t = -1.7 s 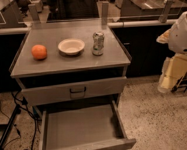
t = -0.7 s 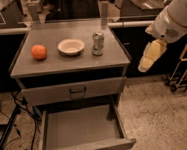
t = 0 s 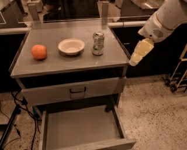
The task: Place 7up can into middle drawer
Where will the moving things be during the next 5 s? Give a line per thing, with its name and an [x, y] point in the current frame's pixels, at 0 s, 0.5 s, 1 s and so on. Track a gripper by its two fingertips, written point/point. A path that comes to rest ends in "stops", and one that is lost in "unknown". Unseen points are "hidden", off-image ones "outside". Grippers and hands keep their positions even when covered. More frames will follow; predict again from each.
robot gripper with yellow fingers: [132, 64]/[139, 32] [130, 64]/[137, 33] [127, 64]/[134, 35] [117, 59]/[128, 35] [107, 56]/[121, 35] [105, 56]/[120, 36] [100, 55]/[115, 36] [95, 52]/[110, 35] [93, 50]/[104, 37] [93, 48]/[98, 40] [93, 47]/[96, 42]

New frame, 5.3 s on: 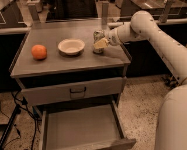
silver and green 7up can: [99, 42] [103, 43] [106, 44] [107, 45] [108, 45] [112, 53] [114, 62] [111, 73] [107, 86] [106, 88] [103, 93]
robot gripper with yellow fingers: [93, 47]/[96, 42] [97, 49]/[99, 43] [100, 50]/[102, 45] [101, 51]/[103, 45] [101, 51]/[104, 45] [104, 59]/[107, 53] [106, 68]/[108, 61] [103, 79]/[106, 72] [99, 91]/[103, 85] [98, 93]/[102, 86] [95, 97]/[103, 91]

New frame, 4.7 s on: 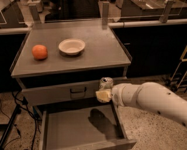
silver and green 7up can: [105, 90] [103, 95] [102, 97] [97, 105] [95, 109] [93, 112] [90, 115] [89, 116] [89, 118] [89, 119] [88, 121]
robot gripper with yellow fingers: [97, 94]/[102, 87] [95, 98]/[104, 92] [94, 100]/[104, 95] [90, 108]/[101, 103] [88, 112]/[99, 107] [86, 114]/[97, 110] [84, 117]/[96, 113] [83, 118]/[95, 115] [82, 119]/[94, 116] [82, 120]/[94, 118] [82, 122]/[94, 120]

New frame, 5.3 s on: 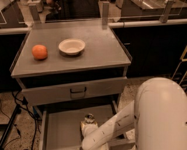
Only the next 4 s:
robot gripper with yellow fingers: [82, 122]/[94, 121] [82, 125]/[94, 124] [82, 126]/[94, 125] [81, 124]/[94, 123] [80, 123]/[92, 122] [80, 123]/[92, 122] [80, 123]/[92, 122] [78, 124]/[94, 123] [71, 125]/[101, 125]

